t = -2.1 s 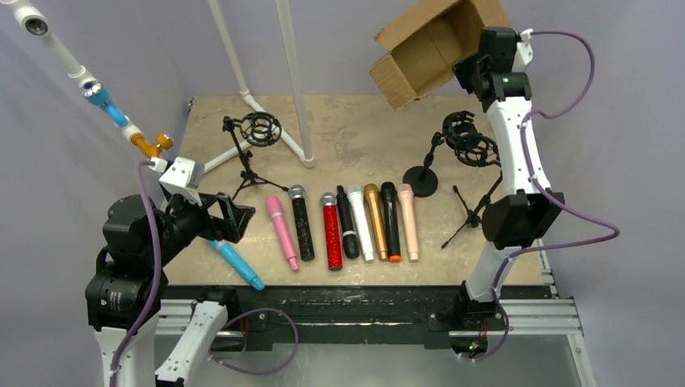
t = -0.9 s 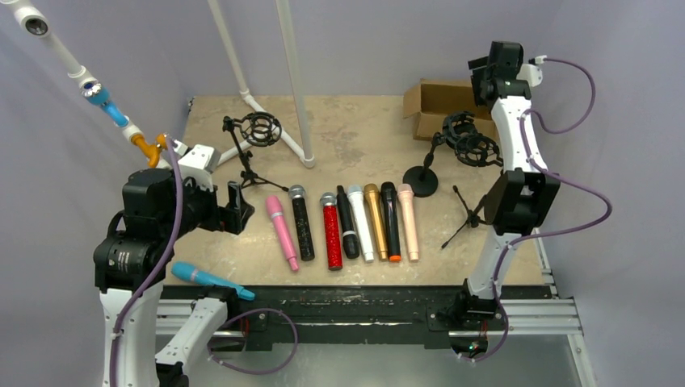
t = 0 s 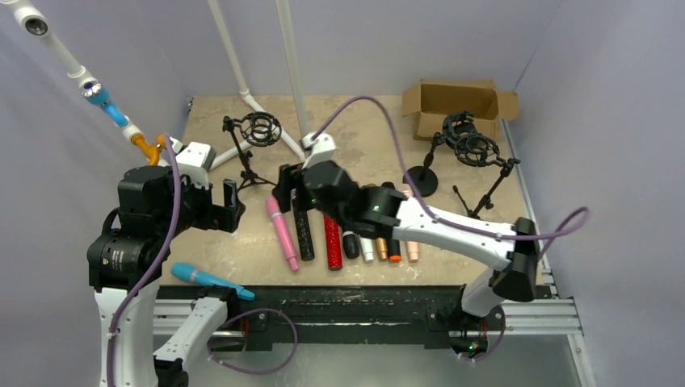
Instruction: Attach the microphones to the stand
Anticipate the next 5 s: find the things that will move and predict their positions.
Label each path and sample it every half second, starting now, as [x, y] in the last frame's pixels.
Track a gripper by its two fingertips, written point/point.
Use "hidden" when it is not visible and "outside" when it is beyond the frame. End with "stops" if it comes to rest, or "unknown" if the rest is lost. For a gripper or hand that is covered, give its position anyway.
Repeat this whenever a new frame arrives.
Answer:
pink microphone: [283, 232] [283, 232] [283, 232] [284, 231] [297, 231] [305, 229] [307, 225] [312, 218] [328, 208] [338, 200] [340, 199]
black glitter microphone with silver head: [302, 222] [302, 222] [303, 222] [305, 222] [313, 221] [319, 220] stops
robot's left gripper: [208, 198]/[245, 207] [205, 195]/[242, 203] [211, 185]/[237, 190] [210, 176]/[242, 182] [214, 172]/[246, 179] [221, 158]/[253, 166] [228, 156]/[258, 164] [237, 153]/[253, 158] [236, 162]/[243, 165] [210, 163]/[242, 171] [221, 141]/[251, 150]
robot's right gripper: [276, 189]/[300, 182] [266, 229]/[285, 220] [270, 230]/[287, 222] [276, 226]/[291, 220] [287, 228]/[297, 225] [300, 223]/[310, 221] [300, 225]/[310, 223] [302, 213]/[312, 212] [319, 200]/[330, 199] [329, 193]/[340, 192] [331, 192]/[342, 191]

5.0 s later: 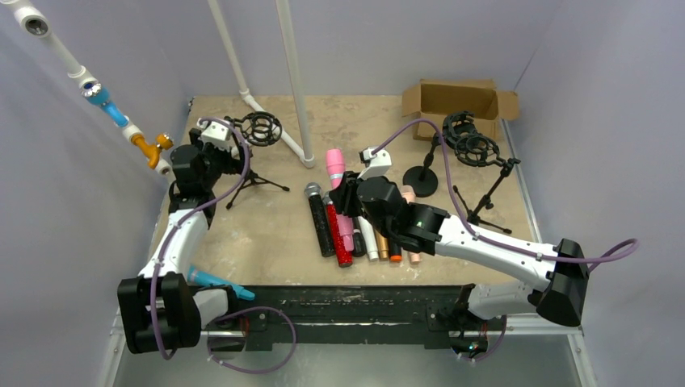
pink microphone: [340, 199] [344, 195] [345, 183] [320, 148] [297, 141] [308, 131] [294, 139] [271, 144] [247, 149] [243, 155] [247, 159]
black tripod microphone stand: [254, 153] [256, 155] [262, 178] [267, 200] [268, 205] stops
robot's left gripper: [221, 141]/[251, 149] [246, 144]/[247, 145] [255, 160]/[255, 160] [266, 192]/[266, 193] [261, 192]/[270, 202] [248, 195]/[268, 220] [244, 201]/[260, 240] [261, 199]/[275, 233] [261, 191]/[269, 209] [263, 193]/[267, 203] [261, 194]/[266, 204]
robot's right gripper: [331, 192]/[342, 191] [334, 189]/[345, 188] [338, 182]/[349, 180] [311, 140]/[323, 135] [273, 153]/[285, 144] [296, 136]/[309, 127] [287, 143]/[299, 134] [251, 146]/[262, 135] [228, 168]/[239, 156] [232, 170]/[244, 157] [229, 184]/[243, 166]

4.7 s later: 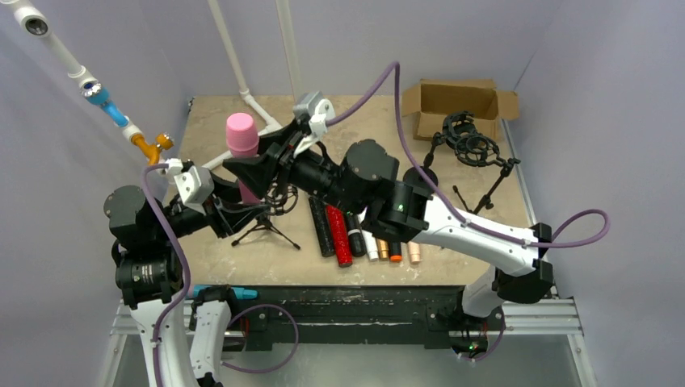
pink microphone: [245, 157] [248, 160] [266, 156] [287, 150] [283, 153] [277, 168] [276, 191] [278, 192] [274, 181] [271, 149] [273, 123]
black tripod microphone stand: [265, 206] [265, 206] [265, 206] [265, 206] [265, 206] [265, 206] [266, 208] [267, 207] [267, 197] [266, 166] [267, 140]
robot's left gripper: [262, 193]/[267, 203] [262, 195]/[267, 206] [249, 179]/[268, 209] [240, 178]/[256, 195] [238, 190]/[251, 202] [240, 196]/[254, 208] [249, 192]/[262, 205] [258, 189]/[270, 202] [267, 185]/[268, 186] [262, 148]/[263, 148] [264, 115]/[265, 116]
robot's right gripper: [226, 161]/[242, 143] [235, 188]/[243, 177] [265, 173]/[274, 162] [272, 163]/[282, 154] [266, 165]/[276, 156] [266, 178]/[275, 169] [263, 187]/[287, 163] [291, 169]/[315, 147] [319, 173]/[340, 158] [328, 163]/[347, 151] [344, 152]/[362, 144]

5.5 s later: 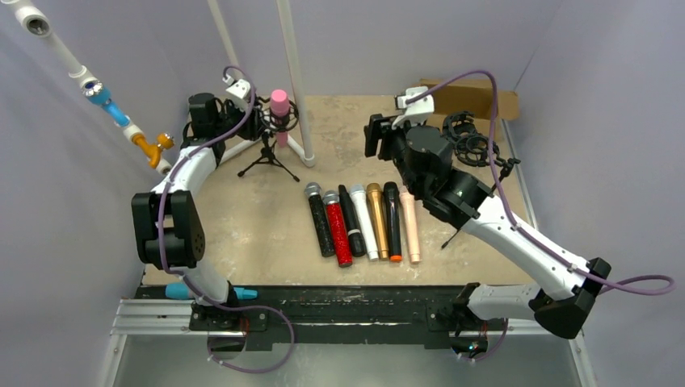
round-base microphone stand: [438, 154] [438, 154] [438, 154] [438, 154] [434, 148] [429, 135] [439, 135] [435, 135] [435, 144] stops
robot's left gripper: [261, 117]/[270, 122] [238, 131]/[263, 141] [237, 157]/[262, 168] [242, 170]/[266, 180] [243, 175]/[267, 186] [243, 177]/[267, 188] [244, 179]/[267, 190] [244, 181]/[267, 192] stops
robot's right gripper: [366, 125]/[393, 121] [404, 116]/[436, 118] [403, 162]/[426, 163] [420, 157]/[440, 160] [425, 148]/[428, 148] [414, 134]/[414, 134] [387, 108]/[387, 108] [377, 135]/[391, 137] [399, 152]/[415, 155] [422, 153]/[438, 157] [440, 144]/[457, 149]

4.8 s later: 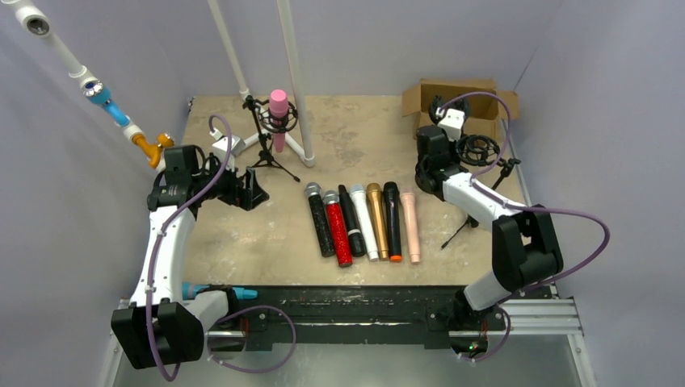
round-base microphone stand: [440, 145] [435, 144] [415, 139] [380, 121] [353, 125] [347, 128] stops
robot's right gripper: [440, 146]/[456, 150] [443, 140]/[448, 141] [419, 136]/[421, 137] [383, 114]/[385, 114] [355, 124]/[356, 123] [347, 128]/[366, 127] [348, 160]/[368, 159] [354, 206]/[367, 204] [354, 211]/[364, 209] stops

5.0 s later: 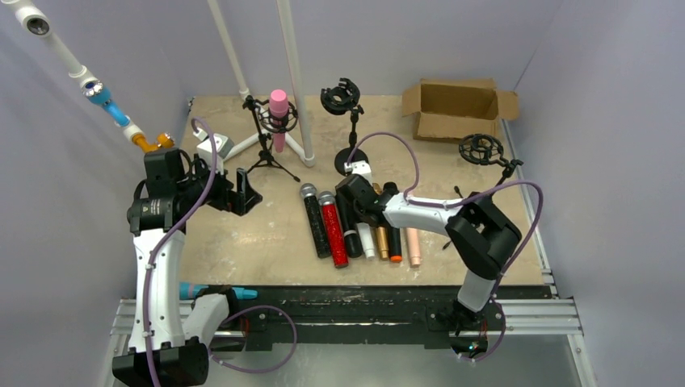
white microphone: [362, 219] [320, 191] [280, 182] [267, 171] [264, 171] [266, 172] [310, 117] [339, 82] [354, 66] [354, 68] [349, 76]
robot's left gripper: [236, 186]/[262, 197] [252, 183]/[271, 197] [269, 195]/[279, 215] [278, 204]/[282, 212] [274, 202]/[278, 208] [274, 206]/[278, 213] [263, 195]/[281, 216] [258, 186]/[279, 201] stops
robot's right gripper: [353, 212]/[363, 210] [310, 181]/[322, 178] [264, 176]/[276, 172] [254, 166]/[266, 162] [251, 170]/[268, 162] [247, 183]/[261, 174] [267, 152]/[278, 147] [352, 45]/[366, 44] [340, 54]/[353, 52] [339, 54]/[352, 52] [336, 65]/[348, 63]

